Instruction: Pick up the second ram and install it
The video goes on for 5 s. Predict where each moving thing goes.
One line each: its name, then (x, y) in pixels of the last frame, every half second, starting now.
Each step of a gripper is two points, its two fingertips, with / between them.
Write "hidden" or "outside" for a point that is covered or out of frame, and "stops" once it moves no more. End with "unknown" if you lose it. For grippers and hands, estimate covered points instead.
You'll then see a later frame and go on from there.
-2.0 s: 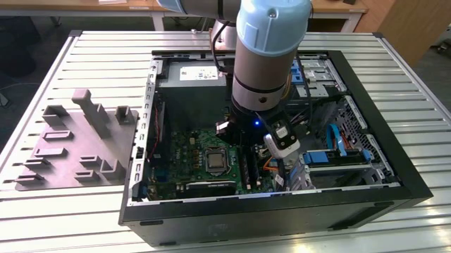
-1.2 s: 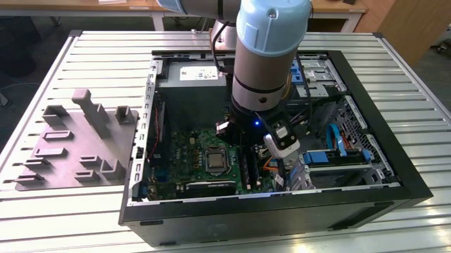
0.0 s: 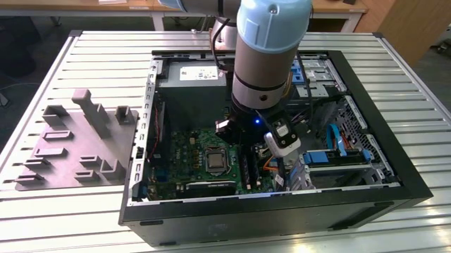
gripper: (250, 153)/(245, 154) (250, 150)/(246, 150) (251, 145)/(247, 145) (251, 143)/(247, 143) (251, 143)/(247, 143) (251, 143)/(247, 143) (249, 143)/(249, 143) stops

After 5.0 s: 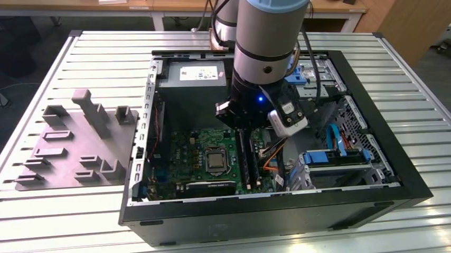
gripper: (249, 140)/(249, 140) (248, 137)/(248, 137) (248, 135)/(247, 135) (247, 133)/(247, 133) stops

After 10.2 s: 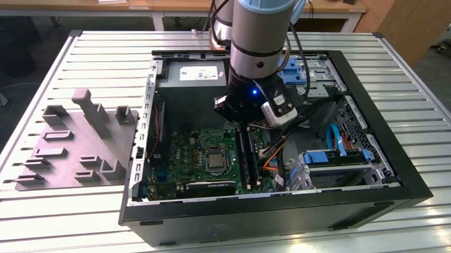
gripper: (245, 132)/(245, 132) (246, 138)/(246, 138) (247, 143)/(247, 143) (248, 148)/(248, 148) (249, 155)/(249, 155) (250, 160)/(250, 160) (251, 164)/(251, 164) (251, 166)/(251, 166) (251, 169)/(251, 169) stops

